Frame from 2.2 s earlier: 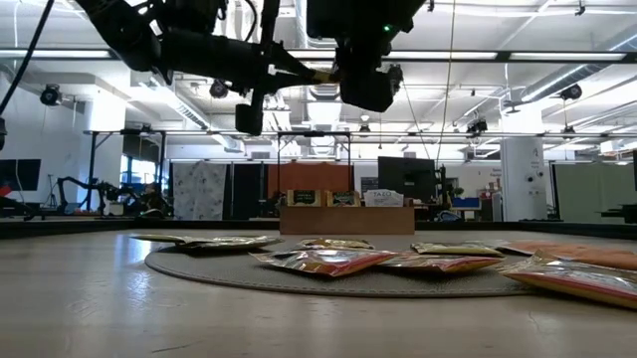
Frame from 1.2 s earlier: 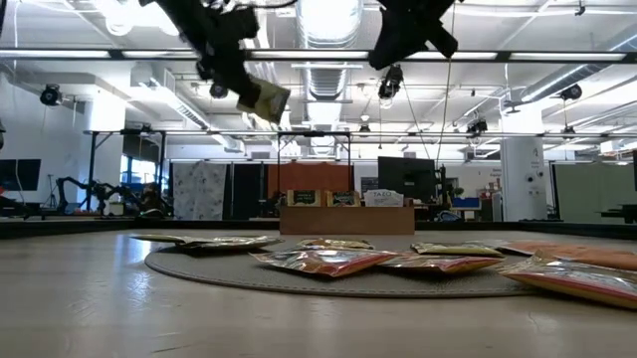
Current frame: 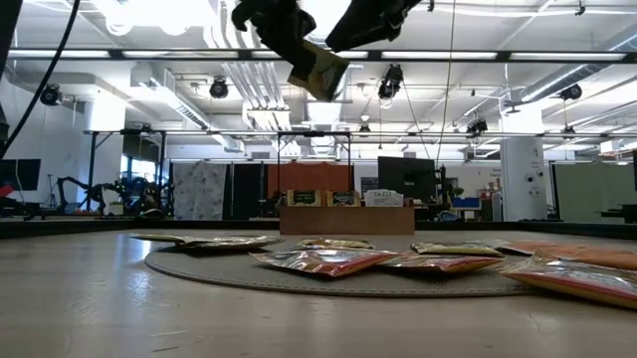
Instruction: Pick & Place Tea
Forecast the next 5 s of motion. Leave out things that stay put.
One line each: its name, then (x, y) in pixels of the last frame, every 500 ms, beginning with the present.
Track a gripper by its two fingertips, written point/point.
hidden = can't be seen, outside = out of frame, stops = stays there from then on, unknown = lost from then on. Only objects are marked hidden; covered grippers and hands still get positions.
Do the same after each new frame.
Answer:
yellow-green tea packet: (318, 71) (324, 68) (323, 74) (322, 81) (300, 46) (286, 22) (287, 17) (290, 44) (312, 63) (333, 83) (333, 83)
robot's left gripper: (306, 73)/(306, 73) (311, 71)/(311, 71) (310, 76)/(310, 76) (295, 67)/(295, 66) (272, 45)/(277, 37) (264, 40)/(266, 26) (288, 30)/(289, 20) (287, 53)/(288, 52) (318, 97)/(319, 97) (328, 93)/(329, 92) (330, 91)/(330, 90)
robot's right gripper: (328, 46)/(333, 51) (321, 55)/(325, 58) (322, 65)/(322, 65) (323, 70)/(323, 70) (304, 37)/(304, 37) (292, 13)/(292, 13) (291, 15)/(291, 15) (322, 45)/(323, 47) (335, 54)/(336, 58) (337, 65)/(336, 69) (334, 68)/(334, 68)

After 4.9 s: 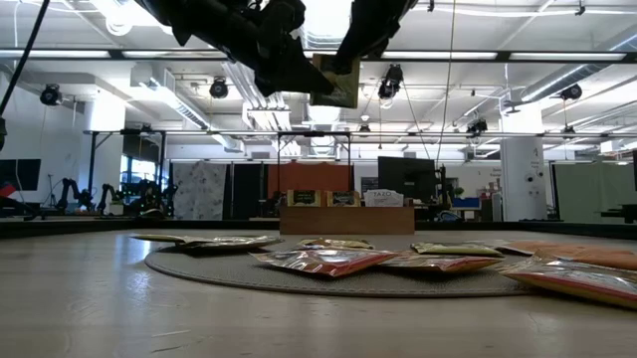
yellow-green tea packet: (334, 81) (329, 91) (307, 153) (302, 184) (304, 201) (304, 204) stops
robot's left gripper: (329, 91)/(330, 90) (302, 101)/(308, 96) (251, 91)/(258, 80) (247, 93)/(253, 81) (244, 96)/(251, 85) (243, 97)/(251, 86) (230, 113)/(237, 103) (184, 153)/(188, 140) (195, 128)/(196, 109) (262, 126)/(267, 102) (274, 231)/(291, 213)
robot's right gripper: (335, 67)/(335, 67) (330, 76)/(330, 76) (305, 139)/(305, 139) (300, 176)/(300, 176) (300, 196)/(300, 196) (302, 196)/(303, 195) (303, 166)/(304, 166) (319, 117)/(319, 121) (359, 50)/(361, 59) (443, 101)/(445, 111) (400, 154)/(402, 165)

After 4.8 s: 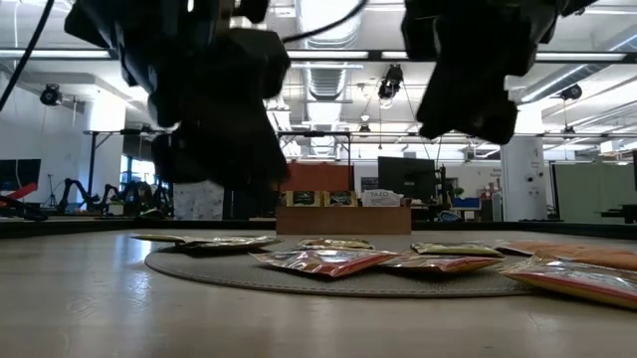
red and yellow tea packet: (324, 262) (326, 259) (330, 260) (339, 260) (353, 258) (359, 252) (344, 213) (333, 160) (333, 111) (330, 96) (306, 113)
orange tea packet: (562, 250) (562, 250) (562, 250) (566, 249) (573, 249) stops
round gray placemat: (368, 264) (368, 264) (368, 264) (374, 263) (383, 262) stops
robot's left gripper: (271, 201)/(284, 178) (275, 244)/(294, 226) (301, 205)/(322, 182) (300, 219)/(323, 197) (311, 276)/(336, 258) (317, 266)/(342, 251) (331, 222)/(354, 203) (300, 40)/(313, 11) (298, 90)/(309, 70) (307, 101)/(312, 91) (280, 113)/(280, 113)
robot's right gripper: (424, 123)/(425, 134) (377, 200)/(380, 209) (368, 220)/(375, 236) (370, 220)/(379, 240) (368, 224)/(379, 245) (375, 247)/(386, 270) (361, 241)/(362, 244) (347, 107)/(347, 108) (343, 102)/(343, 102) (336, 91)/(336, 92) (358, 94)/(356, 102)

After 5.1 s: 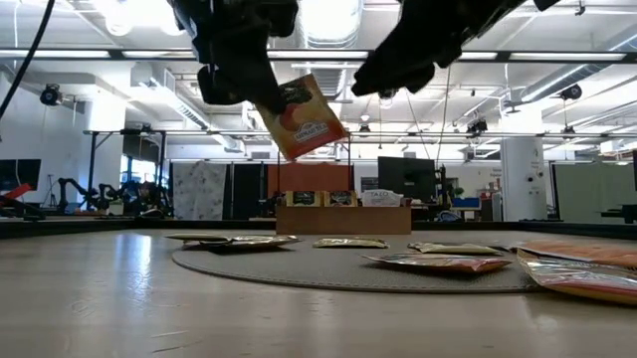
red and yellow tea packet: (301, 117) (312, 125) (320, 129) (320, 127) (314, 144) (300, 192) (300, 226) (301, 240) (298, 234) (297, 230) (298, 229)
orange tea packet: (577, 250) (577, 250) (577, 250) (577, 250) (577, 250) (577, 250) (577, 250) (577, 250) (570, 250) (565, 251) (563, 251)
robot's left gripper: (280, 109)/(280, 109) (297, 114)/(297, 114) (298, 121)/(298, 121) (298, 122)/(298, 122) (301, 67)/(304, 62) (288, 65)/(292, 59) (284, 91)/(289, 85) (292, 162)/(298, 152) (286, 247)/(295, 245) (281, 250)/(290, 248) (280, 251)/(289, 249)
robot's right gripper: (358, 83)/(355, 93) (322, 70)/(319, 84) (306, 78)/(303, 91) (316, 96)/(316, 97) (326, 89)/(326, 89) (334, 83)/(334, 83) (343, 90)/(343, 90) (343, 143)/(343, 143) (333, 159)/(333, 160) (317, 192)/(317, 198) (303, 204)/(302, 212)

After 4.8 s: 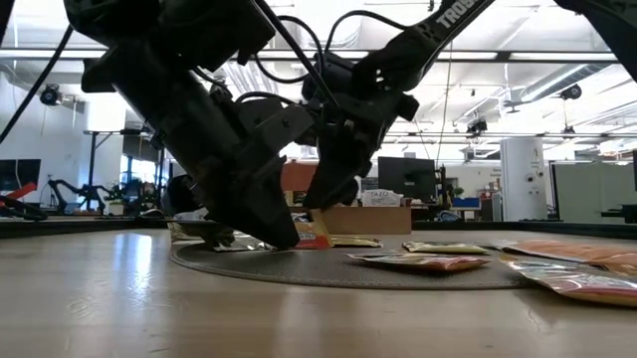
red and yellow tea packet: (298, 229) (298, 229) (296, 220) (315, 131) (328, 135) (336, 166) (345, 198) (345, 198) (343, 205) stops
robot's left gripper: (281, 250)/(290, 248) (280, 250)/(288, 248) (281, 245)/(290, 243) (284, 72)/(292, 65) (250, 9)/(256, 3) (256, 35)/(261, 31) (251, 47)/(257, 44) (251, 48)/(258, 45) (255, 48)/(260, 44) (254, 54)/(260, 50) (252, 74)/(258, 72)
robot's right gripper: (306, 207)/(306, 216) (304, 213)/(303, 218) (302, 206)/(302, 206) (320, 105)/(320, 105) (349, 140)/(349, 140) (347, 167)/(347, 167) (351, 186)/(351, 186) (349, 185)/(349, 185) (345, 178)/(345, 178) (348, 147)/(351, 151) (383, 143)/(384, 148)

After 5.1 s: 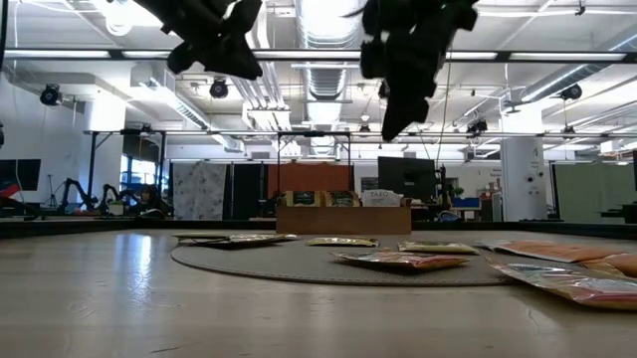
orange tea packet: (555, 251) (555, 251) (555, 251) (555, 251) (555, 251) (559, 250) (569, 250) (579, 250) (584, 242) (532, 203) (473, 106)
robot's left gripper: (255, 75)/(260, 72) (264, 75)/(269, 69) (276, 73)/(281, 65) (355, 134)/(361, 124) (449, 176)/(456, 166) (501, 213)/(511, 204) (509, 235)/(520, 228) (525, 256)/(537, 247) (528, 252)/(539, 244) (482, 165)/(491, 157) (425, 32)/(432, 21)
robot's right gripper: (385, 136)/(385, 140) (455, 94)/(456, 100) (517, 124)/(516, 130) (570, 209)/(571, 212) (586, 211)/(590, 219) (592, 231)/(597, 238) (587, 240)/(596, 252) (584, 239)/(594, 252) (582, 232)/(585, 237) (545, 203)/(545, 203) (480, 86)/(480, 86)

